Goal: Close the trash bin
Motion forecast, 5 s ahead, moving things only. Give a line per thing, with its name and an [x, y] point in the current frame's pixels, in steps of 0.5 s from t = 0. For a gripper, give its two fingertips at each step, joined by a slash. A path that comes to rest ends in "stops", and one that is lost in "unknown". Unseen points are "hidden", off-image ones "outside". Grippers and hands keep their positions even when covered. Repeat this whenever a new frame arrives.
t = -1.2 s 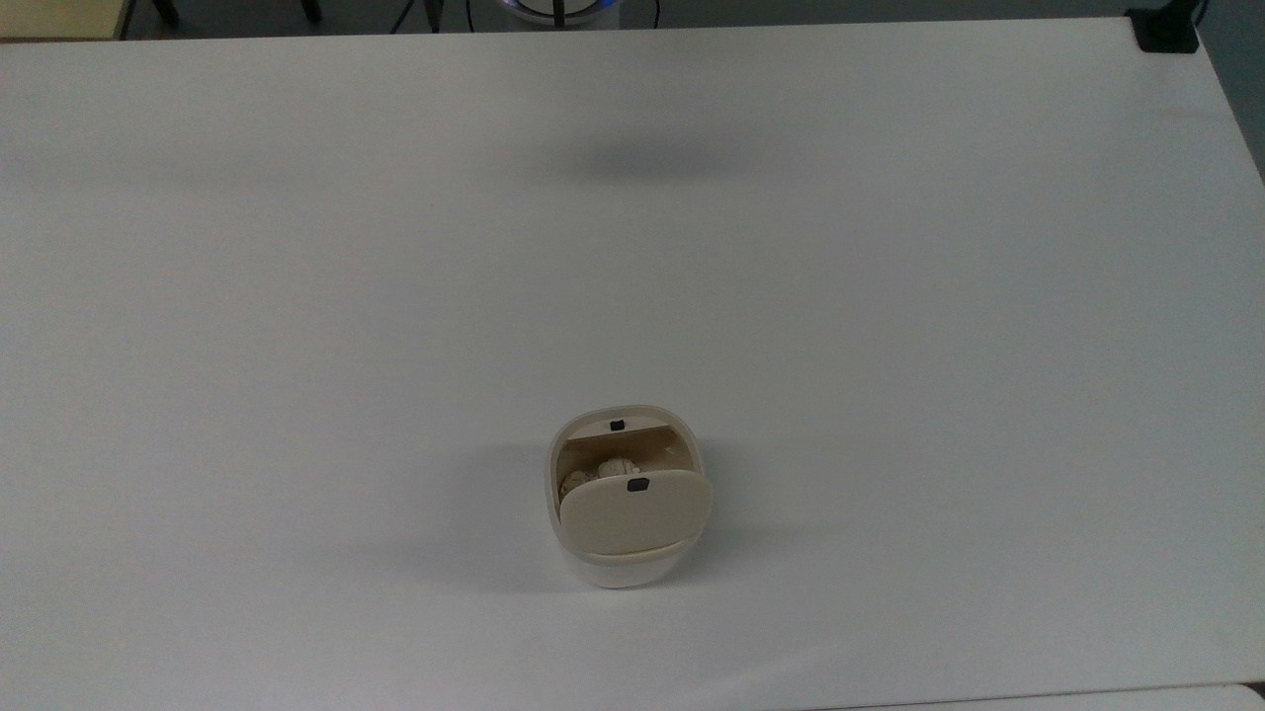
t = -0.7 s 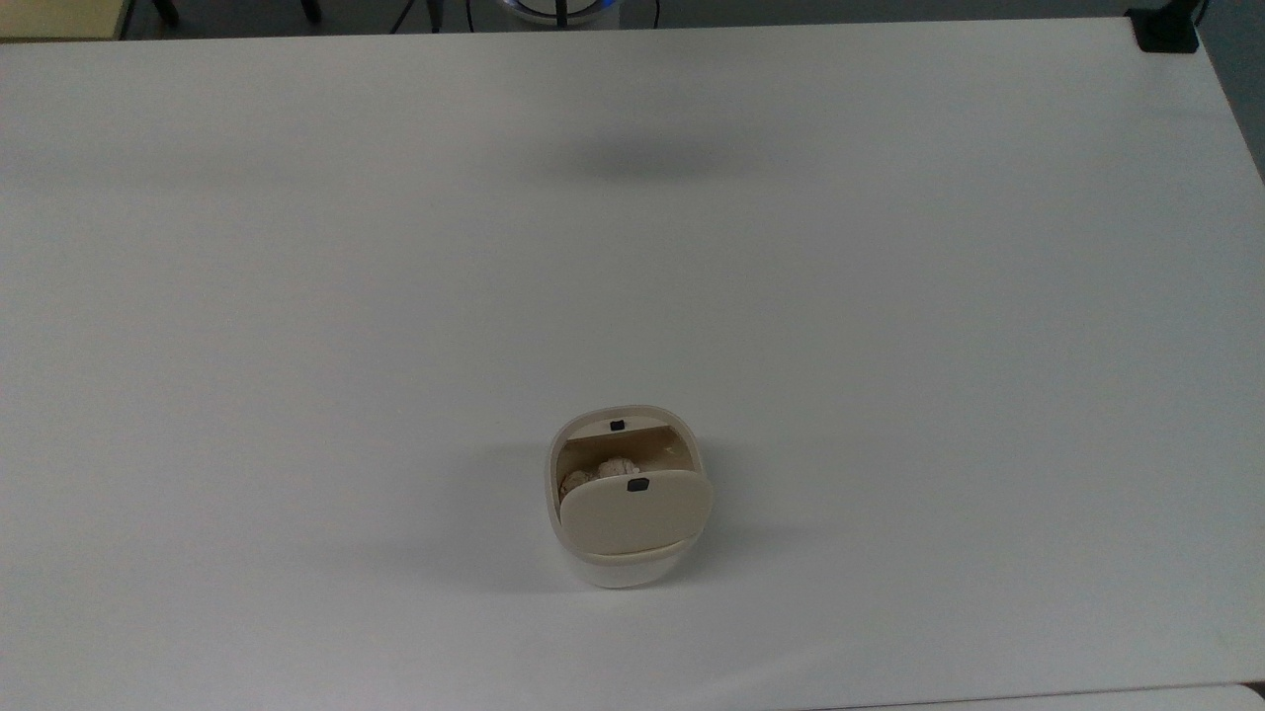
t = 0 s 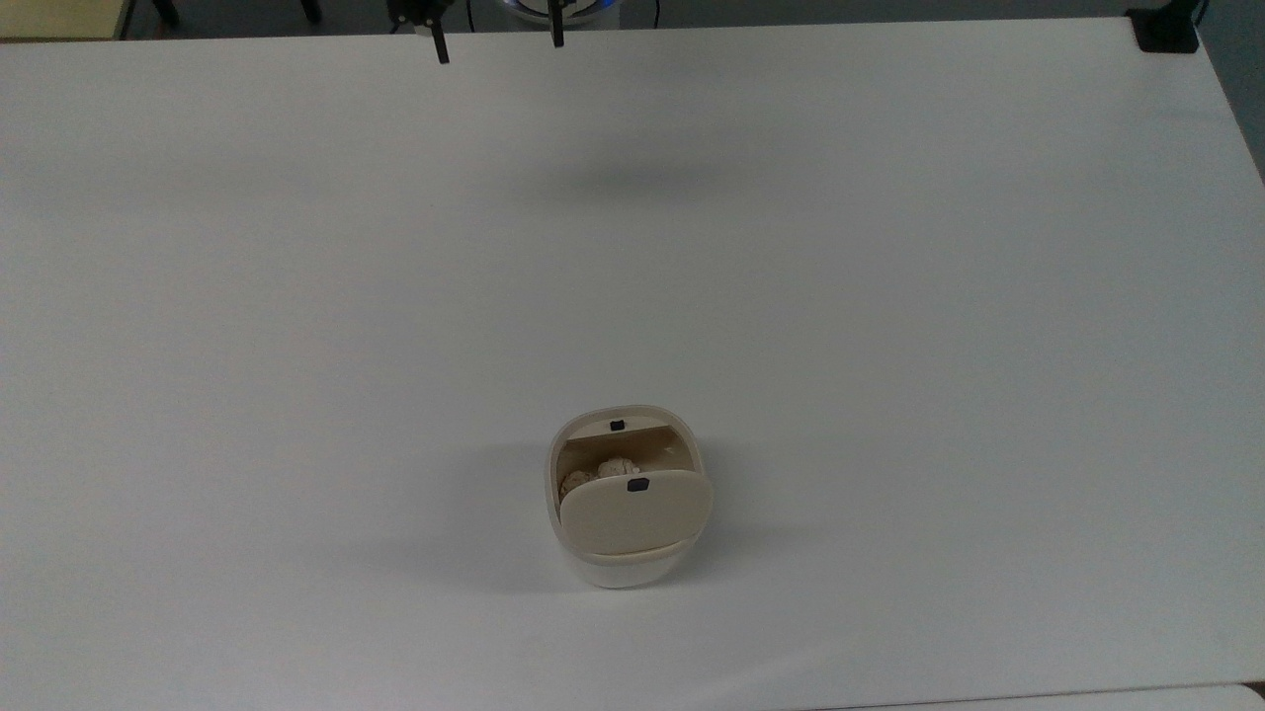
beige trash bin lid: [635, 511] [635, 511] [635, 511] [635, 511] [635, 511] [635, 511] [633, 504] [629, 491] stops
gripper: [445, 60]/[550, 46] [514, 204]/[542, 205] [596, 337]/[597, 338] [610, 465]/[611, 465] [622, 492]/[623, 492] [631, 497]/[631, 497] [630, 492]/[631, 493] [623, 456]/[624, 457] [608, 445]/[608, 445] [607, 442]/[608, 442] [568, 392]/[569, 393]

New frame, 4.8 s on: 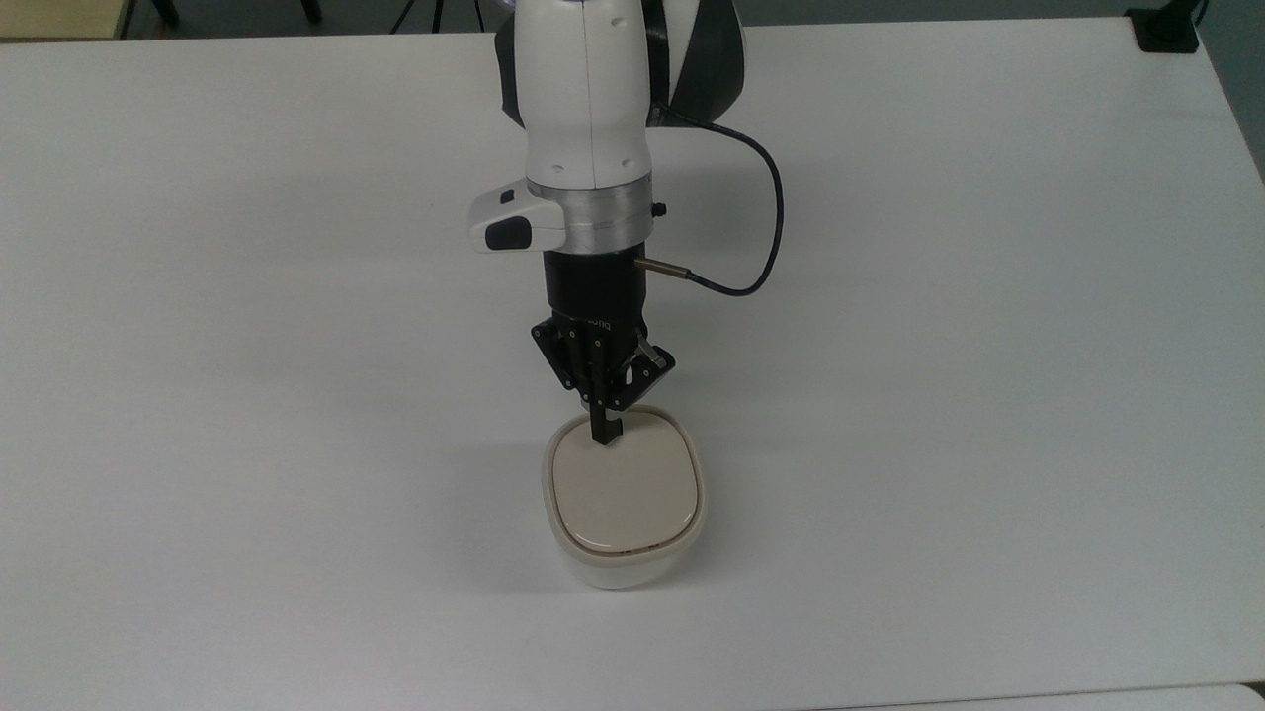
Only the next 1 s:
gripper: [604, 440]/[605, 441] [544, 258]/[553, 263] [489, 45]/[577, 84]

